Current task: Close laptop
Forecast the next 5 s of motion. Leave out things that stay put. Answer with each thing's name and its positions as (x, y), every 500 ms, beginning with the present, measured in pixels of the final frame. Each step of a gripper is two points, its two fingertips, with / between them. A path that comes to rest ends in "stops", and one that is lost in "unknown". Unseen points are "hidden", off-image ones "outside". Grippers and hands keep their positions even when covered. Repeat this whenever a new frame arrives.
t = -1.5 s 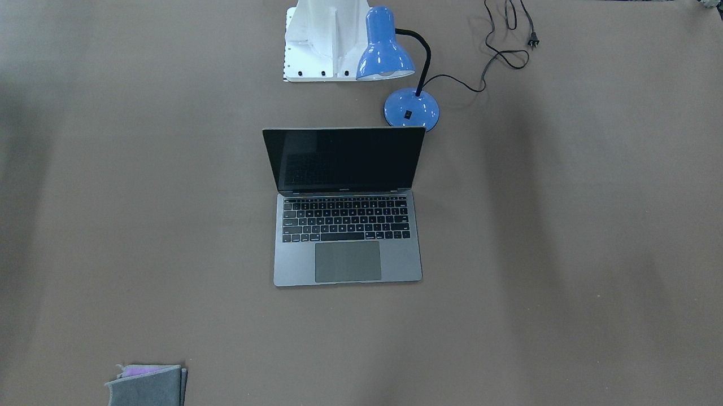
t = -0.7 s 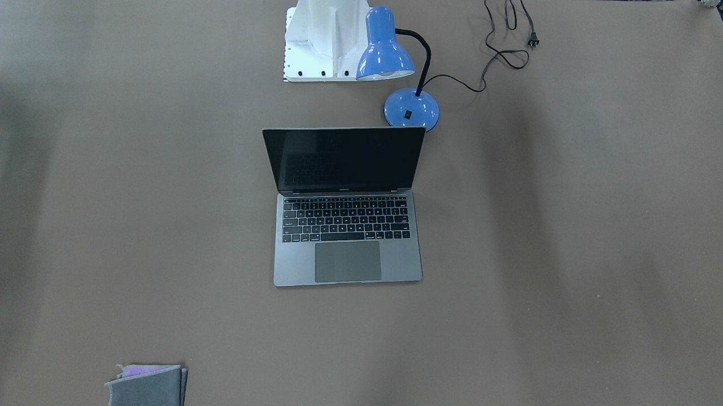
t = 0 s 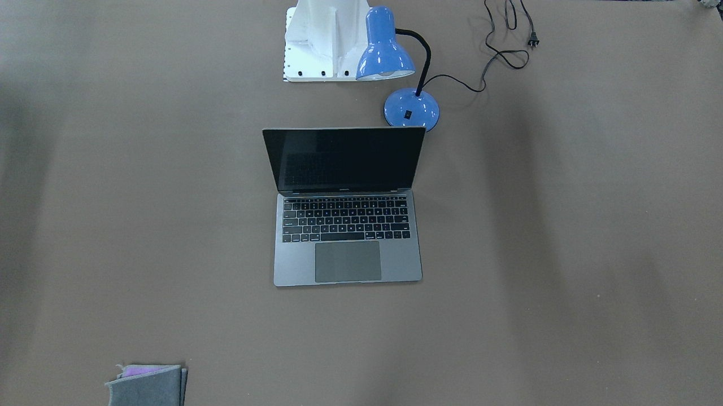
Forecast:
robot's left gripper: outside outside outside outside outside outside outside (647, 182)/(612, 188) (553, 162)/(522, 167) (505, 145)/(472, 145) (469, 135)/(449, 134)
robot's right gripper: outside outside outside outside outside outside outside (42, 196)/outside (141, 157)/(103, 165) (209, 124)/(174, 132) (235, 111)/(204, 119)

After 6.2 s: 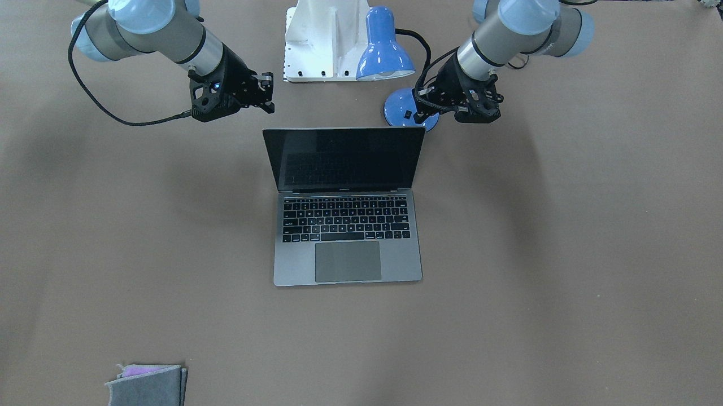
grey laptop: (346, 208) (346, 208) (346, 208) (346, 210) (346, 226) (347, 235) stops
robot's left gripper: (414, 124)/(414, 124) (399, 127)/(399, 127) (391, 128)/(391, 128) (390, 136)/(390, 136) (394, 170)/(394, 170) (398, 195)/(398, 195) (396, 210)/(396, 210) (397, 234)/(397, 234) (404, 252)/(404, 252) (403, 253)/(403, 253) (439, 238)/(415, 244)
robot's right gripper: (272, 111)/(272, 111) (283, 116)/(283, 116) (295, 129)/(295, 129) (296, 148)/(296, 148) (296, 159)/(296, 159) (310, 189)/(310, 189) (314, 224)/(314, 224) (313, 247)/(313, 247) (311, 252)/(311, 252) (313, 255)/(313, 255) (295, 248)/(278, 248)

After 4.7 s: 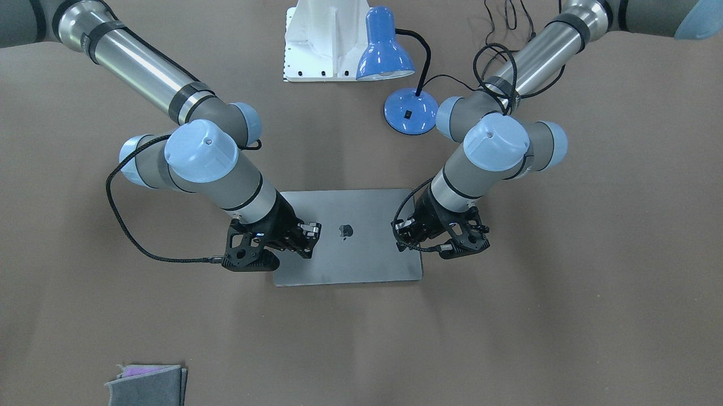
robot's left gripper: (406, 249)/(401, 250) (484, 230)/(449, 239) (640, 209)/(595, 216) outside/(717, 185) outside outside outside outside outside outside outside
robot's right gripper: (309, 255)/(307, 255) (267, 240)/(233, 240) (142, 225)/(89, 224) (11, 222)/outside outside outside outside outside outside stops

